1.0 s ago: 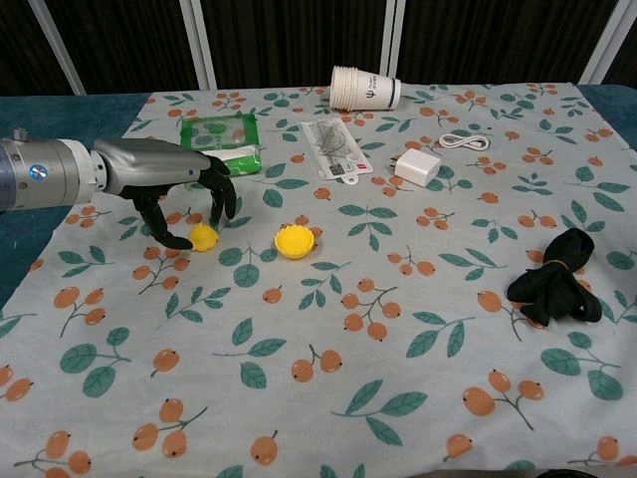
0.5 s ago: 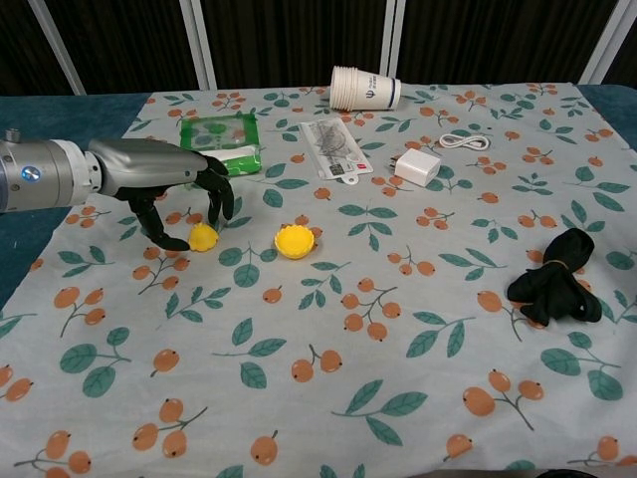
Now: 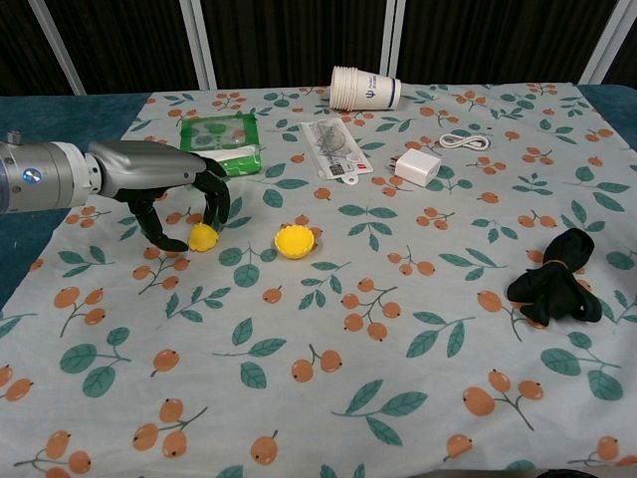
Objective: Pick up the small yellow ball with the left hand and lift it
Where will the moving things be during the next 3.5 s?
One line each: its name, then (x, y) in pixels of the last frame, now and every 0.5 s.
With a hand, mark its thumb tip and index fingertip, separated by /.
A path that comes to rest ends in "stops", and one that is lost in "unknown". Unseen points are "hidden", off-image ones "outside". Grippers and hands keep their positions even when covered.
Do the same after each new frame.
small yellow ball: (203, 237) (200, 240) (206, 214) (259, 181) (279, 206) (286, 222) (292, 235) (295, 239)
silver and black robot hand: (185, 247)/(207, 223) (188, 253)/(213, 236) (197, 228)/(222, 209) (250, 198)/(275, 175) (269, 222)/(295, 200) (276, 238)/(301, 216) (275, 241)/(323, 192) (226, 182)/(292, 97)

